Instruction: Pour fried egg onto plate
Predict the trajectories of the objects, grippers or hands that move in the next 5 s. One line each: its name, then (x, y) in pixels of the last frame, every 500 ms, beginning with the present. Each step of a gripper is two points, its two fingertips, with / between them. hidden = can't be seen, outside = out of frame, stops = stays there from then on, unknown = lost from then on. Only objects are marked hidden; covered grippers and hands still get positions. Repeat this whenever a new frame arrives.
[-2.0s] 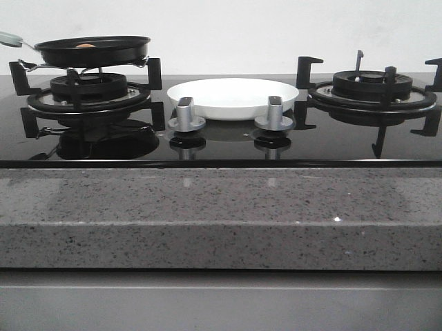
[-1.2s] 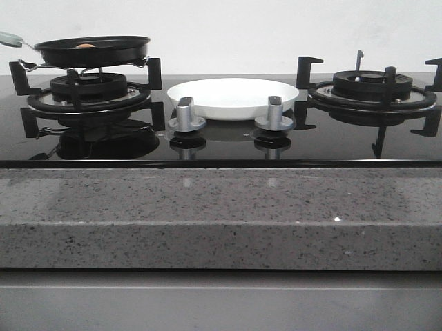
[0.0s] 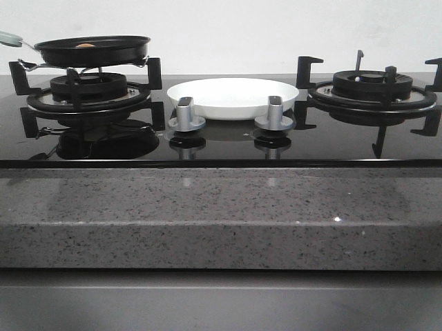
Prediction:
white plate: (233, 99) (233, 99) (233, 99) (233, 99) (233, 99) (233, 99) (232, 98) (236, 77) (245, 56) (248, 77) (250, 92)
robot's right gripper: outside outside outside (355, 33)/(392, 42) (300, 63)/(329, 72) (283, 85)/(308, 92) (287, 93)/(296, 96) (288, 75)/(290, 76) (334, 17)/(336, 18) (350, 47)/(352, 47) (323, 69)/(325, 69)

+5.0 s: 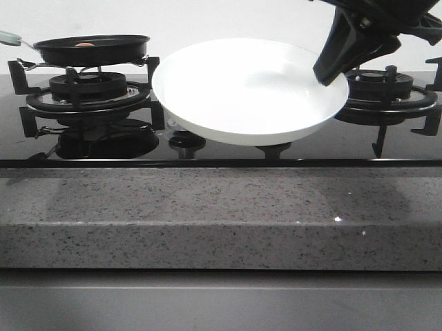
black frying pan: (88, 51) (88, 51) (88, 51) (88, 51) (88, 51) (89, 49) (94, 34) (108, 3) (154, 1) (210, 2) (215, 5)
fried egg: (86, 48) (86, 48) (86, 48) (86, 48) (86, 48) (88, 47) (90, 43) hidden hidden (218, 3) (221, 7)

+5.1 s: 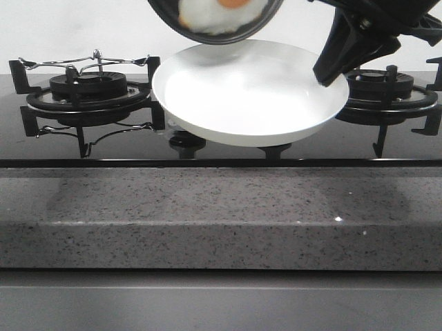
white plate: (250, 92) (251, 99) (251, 99) (251, 99) (251, 99) (251, 99) (251, 99) (251, 99) (251, 99) (238, 63) (227, 38)
black frying pan: (214, 6) (215, 6) (163, 11) (110, 17) (79, 27) (81, 44) (82, 51) stops
fried egg: (222, 8) (242, 103) (242, 102) (242, 102) (242, 101) (242, 101) (242, 101) (242, 101) (242, 101) (230, 67) (221, 45)
robot's right gripper: (322, 69)/(324, 70) (323, 71)/(325, 72) (323, 71)/(325, 72) (323, 71)/(325, 72) (323, 71)/(325, 72) (323, 71)/(325, 72) (323, 71)/(325, 72) (323, 71)/(325, 72) (323, 71)/(325, 72) (318, 51)/(320, 52) (287, 18)/(289, 19)

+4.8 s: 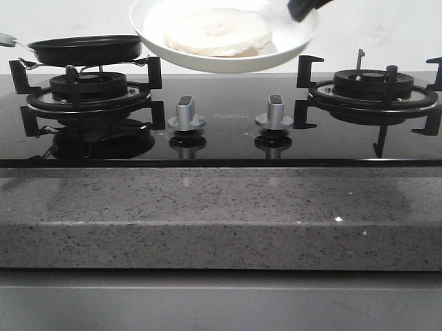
white plate: (224, 26) (230, 56) (229, 83) (227, 91) (226, 97) stops
fried egg: (218, 32) (225, 65) (223, 92) (220, 96) stops
robot's right gripper: (296, 8)/(298, 8) (290, 41)/(291, 42) (281, 68)/(283, 69) (274, 50)/(290, 55) outside outside/(436, 6) outside outside outside outside outside

